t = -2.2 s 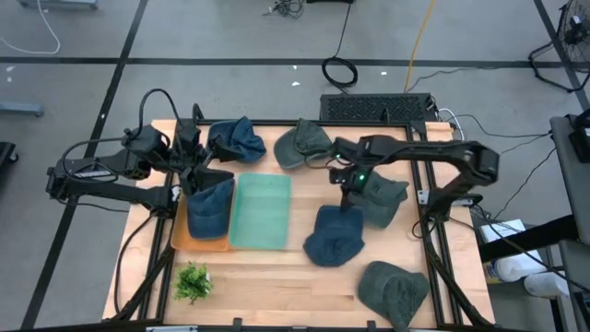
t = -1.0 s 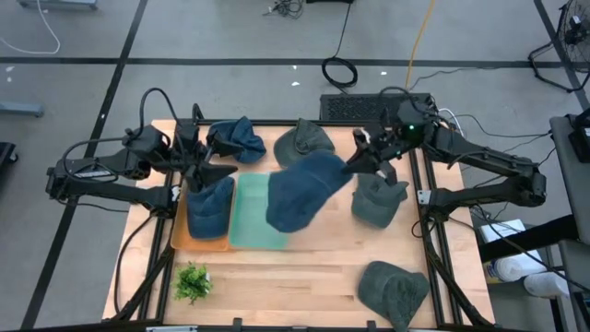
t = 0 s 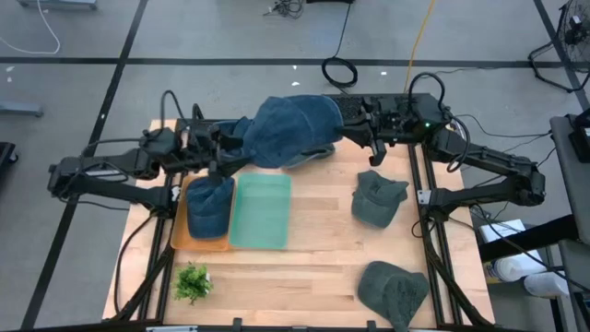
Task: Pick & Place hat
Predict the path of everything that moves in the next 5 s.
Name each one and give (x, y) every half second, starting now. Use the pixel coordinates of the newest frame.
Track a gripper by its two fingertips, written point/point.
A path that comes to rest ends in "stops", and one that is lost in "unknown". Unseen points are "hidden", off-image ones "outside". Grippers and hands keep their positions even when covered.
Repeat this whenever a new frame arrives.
blue denim cap: (291, 130) (284, 132) (282, 131) (280, 128) (275, 139) (245, 166) (210, 190) (204, 205) (197, 219) (195, 224) (199, 224)
robot's left gripper: (252, 140)/(253, 157) (251, 132)/(256, 145) (250, 133)/(256, 145) (252, 139)/(256, 145) (254, 151)/(254, 152) (229, 155)/(230, 156) (217, 177)/(218, 178) (203, 198)/(203, 199) (195, 214)/(195, 215) (198, 221)/(198, 222) (206, 223)/(206, 224)
robot's right gripper: (335, 127)/(335, 127) (326, 129)/(326, 129) (326, 129)/(326, 129) (326, 126)/(326, 126) (326, 127)/(325, 126) (334, 141)/(332, 134) (340, 140)/(337, 132) (340, 140)/(337, 132) (340, 140)/(337, 132) (341, 140)/(338, 132) (354, 142)/(352, 133)

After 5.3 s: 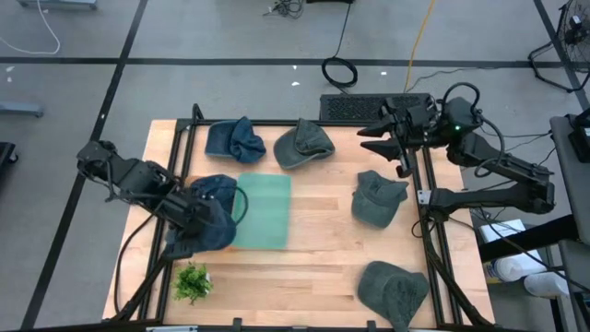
blue denim cap: (202, 224) (198, 223) (197, 219) (199, 212) (203, 209) stops
robot's left gripper: (200, 237)/(200, 238) (193, 232)/(193, 233) (189, 221)/(189, 222) (201, 195)/(202, 196) (209, 182)/(209, 183) (208, 175)/(209, 189) (205, 173)/(223, 186) (202, 167)/(209, 168) (198, 182)/(198, 182) (196, 201)/(196, 201) (214, 198)/(214, 198)
robot's right gripper: (361, 143)/(359, 134) (358, 147)/(356, 138) (358, 148)/(355, 139) (357, 149)/(355, 140) (355, 152)/(353, 143) (355, 152)/(353, 144) (354, 155)/(351, 146) stops

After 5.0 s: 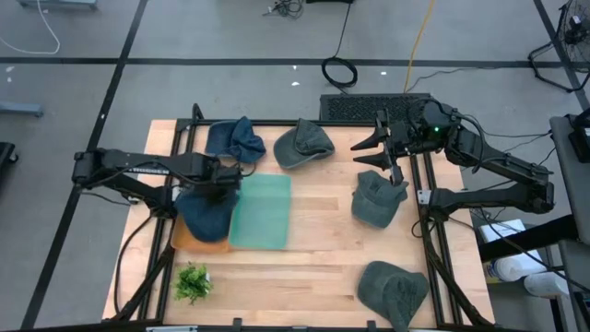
robot's left gripper: (214, 198)/(214, 198) (215, 200)/(216, 200) (211, 200)/(214, 202) (213, 191)/(225, 197) (223, 172)/(234, 181) (223, 145)/(229, 160) (221, 134)/(228, 151) (217, 130)/(227, 150) (215, 136)/(223, 154) (220, 145)/(227, 163) (220, 144)/(227, 160)

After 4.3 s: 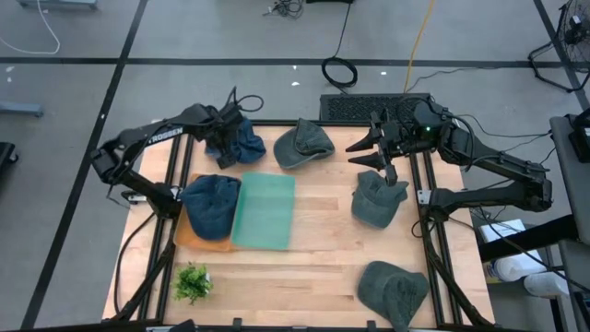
blue denim cap: (236, 140) (236, 140) (236, 140) (234, 136) (249, 126) (268, 110) (273, 111) (273, 116) (287, 129) (304, 141) (317, 136)
robot's left gripper: (217, 142)/(225, 160) (222, 142)/(229, 159) (221, 146)/(226, 158) (224, 152)/(225, 152) (239, 138)/(239, 139) (251, 122)/(251, 123) (254, 127)/(254, 127) (246, 130)/(246, 130) (266, 143)/(265, 143) (275, 148)/(275, 148) (277, 145)/(275, 146)
robot's right gripper: (348, 160)/(346, 152) (348, 160)/(346, 152) (348, 157)/(346, 149) (348, 154)/(346, 146) (347, 140)/(346, 132) (347, 130)/(346, 121) (327, 136)/(326, 127) (322, 145)/(316, 134) (331, 165)/(319, 153) (337, 177)/(329, 171) (341, 174)/(341, 174)

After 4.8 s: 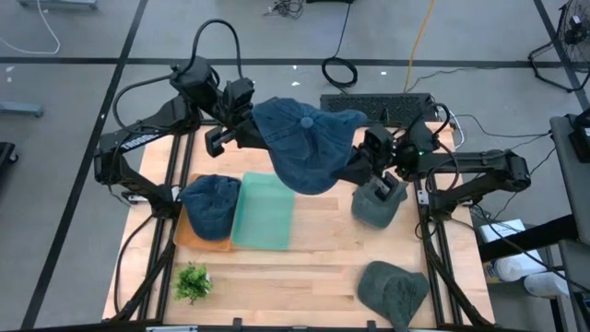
blue denim cap: (307, 142) (333, 126) (338, 116) (315, 113) (298, 118) (289, 123) (289, 124) (283, 121) (263, 139) (240, 162) (225, 184)
robot's left gripper: (276, 146)/(275, 147) (273, 127)/(266, 136) (273, 100)/(270, 125) (260, 92)/(268, 123) (244, 78)/(260, 106) (254, 81)/(268, 109) (259, 92)/(263, 100) (256, 92)/(257, 94) (236, 115)/(237, 117) (228, 147)/(228, 149) (216, 169)/(216, 171)
robot's right gripper: (334, 175)/(334, 174) (359, 166)/(359, 166) (350, 146)/(350, 146) (331, 137)/(331, 137) (312, 144)/(312, 144) (306, 147)/(306, 147) (306, 145)/(306, 145) (307, 147)/(306, 146) (330, 150)/(325, 144) (339, 145)/(333, 138) (339, 145)/(333, 138)

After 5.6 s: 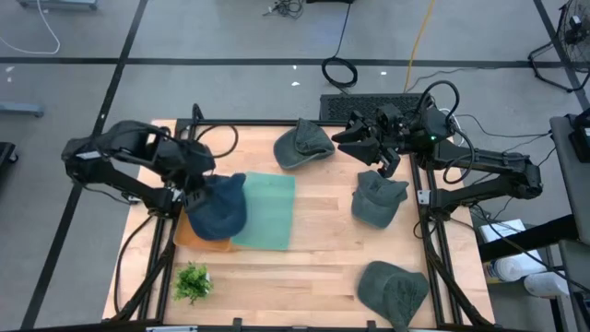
robot's left gripper: (211, 191)/(212, 192) (198, 199)/(199, 200) (195, 204)/(195, 206) (201, 202)/(201, 203) (216, 190)/(217, 191) (216, 195)/(219, 202) (221, 185)/(227, 202) (224, 175)/(230, 195) (241, 159)/(245, 180) (252, 151)/(251, 172) (253, 156)/(248, 177)
robot's right gripper: (339, 145)/(333, 138) (339, 145)/(333, 138) (339, 146)/(333, 139) (337, 147)/(332, 140) (335, 147)/(330, 140) (333, 150)/(328, 143) (332, 151)/(328, 144) (333, 153)/(328, 146) (331, 154)/(326, 147) (336, 171)/(325, 161) (328, 208)/(323, 197)

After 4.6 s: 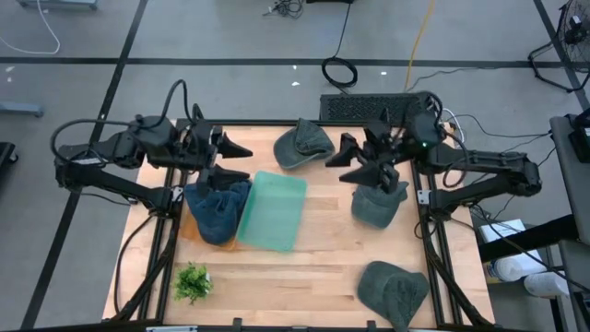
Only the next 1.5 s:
robot's left gripper: (253, 153)/(250, 174) (253, 157)/(248, 178) (253, 164)/(245, 185) (253, 160)/(247, 181)
robot's right gripper: (340, 177)/(327, 165) (328, 214)/(326, 204) (343, 220)/(345, 211) (330, 164)/(335, 153)

